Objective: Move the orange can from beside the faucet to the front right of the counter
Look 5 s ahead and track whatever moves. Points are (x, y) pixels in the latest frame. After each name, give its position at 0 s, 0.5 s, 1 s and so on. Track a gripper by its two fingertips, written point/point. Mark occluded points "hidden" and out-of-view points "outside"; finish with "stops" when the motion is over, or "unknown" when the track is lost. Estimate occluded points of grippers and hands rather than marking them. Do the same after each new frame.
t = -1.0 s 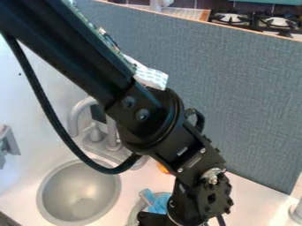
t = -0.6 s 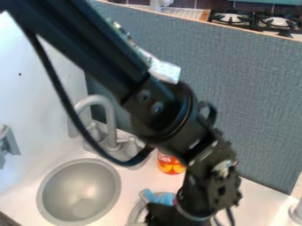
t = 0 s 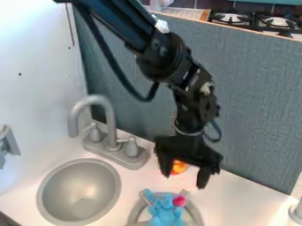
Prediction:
orange can: (172, 157) (172, 157) (172, 157) (172, 157) (171, 158) (172, 158) (189, 170) (229, 199) (243, 207) (251, 210) (255, 212)
black robot gripper: (167, 176)/(201, 188) (162, 154)/(189, 166) (151, 146)/(175, 159) (147, 145)/(168, 156) (139, 139)/(160, 149) (143, 146)/(164, 154) (164, 163)/(187, 169) (205, 192)/(231, 199) (211, 199)/(240, 210) (209, 200)/(239, 218) (208, 201)/(239, 222)

